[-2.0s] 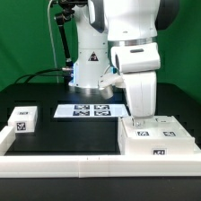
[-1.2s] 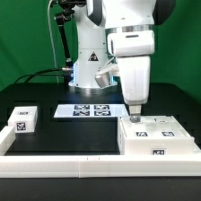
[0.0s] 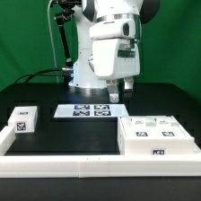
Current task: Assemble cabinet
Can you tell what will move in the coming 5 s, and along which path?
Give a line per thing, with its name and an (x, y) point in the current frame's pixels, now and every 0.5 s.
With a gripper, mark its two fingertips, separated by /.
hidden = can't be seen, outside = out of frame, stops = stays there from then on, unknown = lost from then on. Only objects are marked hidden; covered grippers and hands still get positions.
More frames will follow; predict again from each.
gripper: (117, 102)/(127, 97) (116, 102)/(133, 99) (115, 102)/(143, 99) (118, 107)/(152, 102) (126, 110)/(160, 106) (125, 119)/(159, 115) (125, 125)/(159, 121) (123, 134)/(157, 131) (125, 135)/(153, 132) (136, 136)/(143, 135) (139, 135)/(139, 135)

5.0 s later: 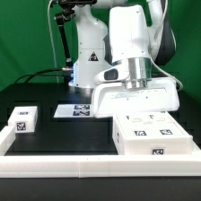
white two-door cabinet body: (151, 134) (150, 128) (151, 124) (156, 122) (156, 121) (156, 120) (156, 119) (156, 118) stops
gripper: (139, 135)/(139, 135) (139, 118)/(139, 118) (143, 103)/(143, 103) (149, 99)/(149, 99) (148, 96)/(149, 96) (153, 89)/(153, 89) (152, 88)/(152, 88) (156, 84)/(156, 84) (157, 83)/(157, 83) (159, 81)/(159, 81) (153, 79)/(153, 79)

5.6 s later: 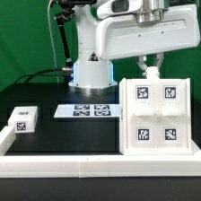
white two-door cabinet body: (155, 117) (148, 120) (145, 122) stops
gripper: (151, 77)/(151, 77) (155, 72)/(155, 72) (154, 75)/(156, 75) (138, 78)/(169, 73) (93, 80)/(129, 75) (83, 84)/(119, 79) (49, 90)/(84, 87) (23, 90)/(58, 86) (13, 96)/(48, 92) (9, 107)/(42, 104) (8, 114)/(41, 110)

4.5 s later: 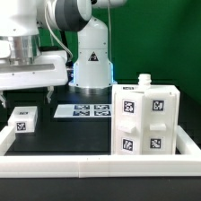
white rectangular cabinet top block: (23, 119) (23, 119) (24, 119) (24, 120) (25, 120) (44, 100) (74, 80) (97, 72) (104, 69) (133, 56) (136, 58)
gripper: (9, 107)/(42, 104) (8, 114)/(41, 110) (6, 121)/(38, 117) (12, 120)/(34, 117) (12, 120)/(35, 117) (30, 101)/(54, 98) (64, 79)/(88, 77) (82, 73)/(107, 71) (91, 68)/(117, 66) (115, 58)/(142, 55) (120, 60)/(148, 57)

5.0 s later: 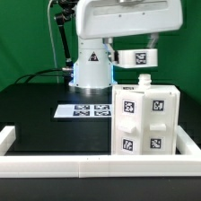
white two-door cabinet body: (145, 122) (145, 122) (145, 122) (145, 122) (145, 122) (145, 122) (143, 122) (142, 123) (143, 123) (147, 122) (151, 122)
white rectangular cabinet top block: (136, 58) (149, 65) (148, 71) (148, 74) (148, 75) (147, 75) (142, 75) (141, 75) (144, 75) (149, 75) (153, 75)
gripper: (120, 60)/(148, 57) (131, 67)/(159, 63) (129, 72)/(157, 68) (130, 76)/(158, 72) (130, 76)/(158, 73) (130, 76)/(159, 73) (129, 75)/(160, 73) (132, 75)/(161, 75) (137, 75)/(161, 76) (147, 74)/(160, 77) (157, 74)/(159, 77)

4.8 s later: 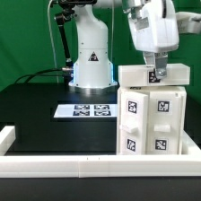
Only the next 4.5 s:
gripper: (155, 74)/(161, 77) (159, 73)/(159, 77) (162, 60)/(165, 63) (158, 60)/(177, 60) (151, 62)/(189, 57) (145, 64)/(191, 56) (143, 64)/(187, 56) (147, 65)/(178, 59) (149, 69)/(169, 63) (147, 77)/(163, 69)

